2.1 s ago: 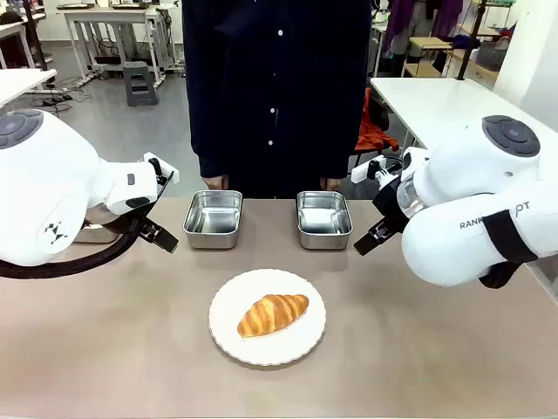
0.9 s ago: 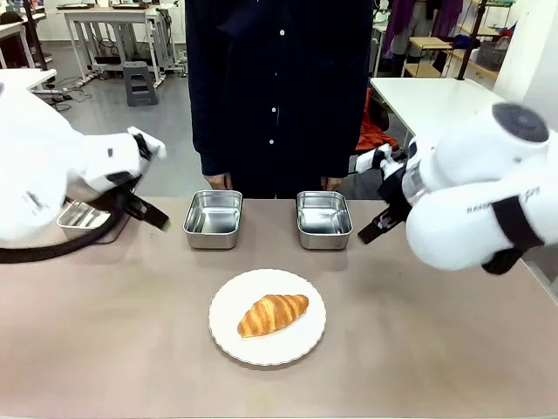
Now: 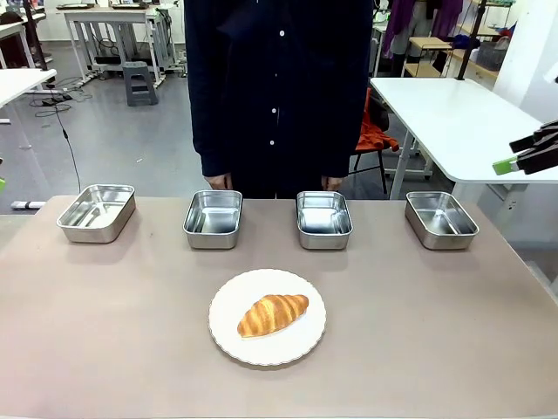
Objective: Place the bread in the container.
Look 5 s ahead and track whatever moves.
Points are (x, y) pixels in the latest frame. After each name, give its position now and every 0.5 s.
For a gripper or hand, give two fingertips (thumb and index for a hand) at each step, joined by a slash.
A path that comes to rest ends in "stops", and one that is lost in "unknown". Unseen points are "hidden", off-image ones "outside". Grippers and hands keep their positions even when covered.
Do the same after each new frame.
robot's left gripper: (9, 191)/(8, 168) (17, 192)/(15, 172) outside outside outside stops
robot's right gripper: (509, 151)/(493, 169) (505, 152)/(488, 170) outside/(551, 131) outside/(556, 131) outside outside stops

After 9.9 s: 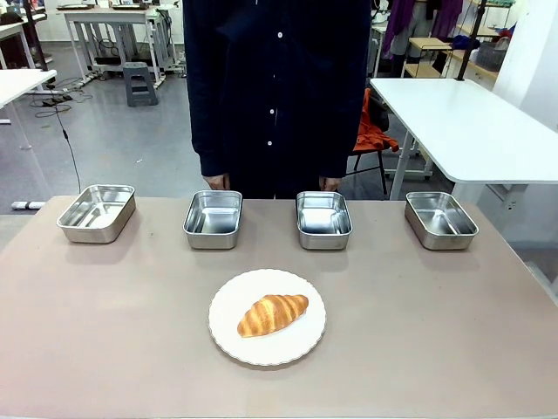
hand on the left: (228, 189)/(222, 194) (227, 189)/(222, 194) (227, 189)/(222, 194) (227, 189)/(221, 194) (228, 189)/(222, 194) (228, 189)/(223, 194) (231, 188)/(226, 193) (238, 188)/(233, 194) (249, 189)/(244, 193) (251, 189)/(245, 193) (236, 189)/(231, 194)
hand on the right: (322, 188)/(327, 193) (321, 188)/(327, 193) (320, 188)/(326, 193) (321, 188)/(326, 193) (322, 188)/(327, 193) (322, 188)/(328, 193) (355, 185)/(363, 192) (388, 189)/(413, 192) (394, 190)/(423, 192) stops

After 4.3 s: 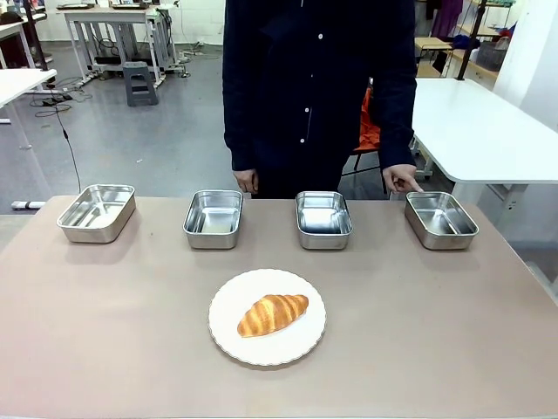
hand on the left: (256, 189)/(251, 193) (242, 189)/(237, 194) (228, 189)/(222, 195) (217, 189)/(211, 196) (219, 189)/(214, 196) stops
robot's right gripper: outside outside (502, 114)/(492, 129) (405, 197)/(410, 238) (396, 209)/(405, 253) (384, 183)/(393, 225) (298, 199)/(309, 230) (269, 241)/(281, 274) (267, 254)/(281, 288) (263, 288)/(281, 323) (263, 290)/(280, 325)

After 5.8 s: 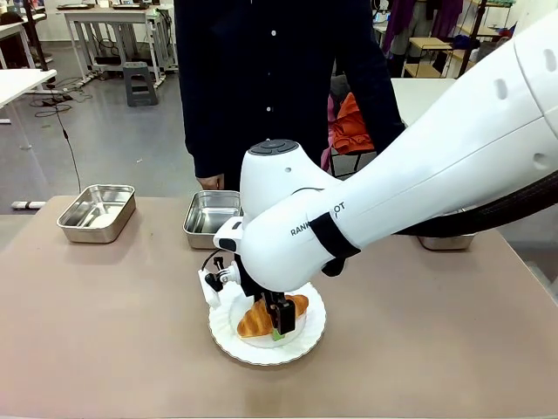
golden croissant: (273, 315) (274, 316) (273, 304) (303, 259) (364, 204) (405, 193) (439, 187) (462, 189) (459, 193) (450, 198) (443, 204)
robot's right gripper: (260, 306)/(276, 338) (265, 316)/(273, 331) (264, 313)/(271, 327) (280, 260)/(282, 276) (389, 189)/(378, 200) (436, 192)/(419, 196) (435, 186)/(418, 190) (467, 188)/(450, 189) (459, 198)/(443, 198) (458, 202)/(442, 202) (445, 207)/(430, 206)

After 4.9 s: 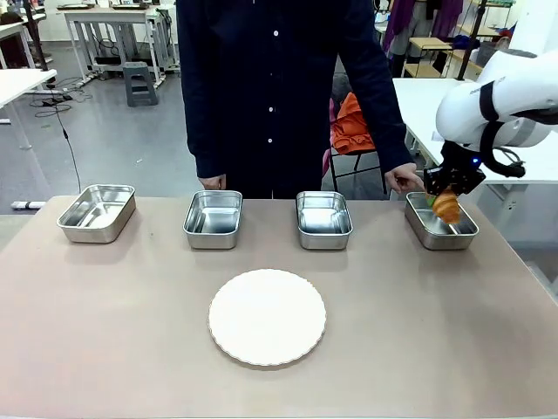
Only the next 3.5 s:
golden croissant: (443, 203) (444, 209) (445, 212) (438, 220) stops
hand on the right: (398, 190)/(430, 191) (398, 190)/(430, 191) (398, 190)/(430, 191) (399, 190)/(429, 191) (399, 190)/(427, 188) (361, 185)/(370, 188) (326, 182)/(332, 185) (330, 186)/(336, 189)
robot's right gripper: (446, 206)/(431, 205) (449, 213)/(429, 212) (456, 209)/(430, 208) (462, 208)/(427, 206) (461, 207)/(427, 206) (463, 205)/(428, 204) (466, 209)/(427, 211) (459, 222)/(418, 225)

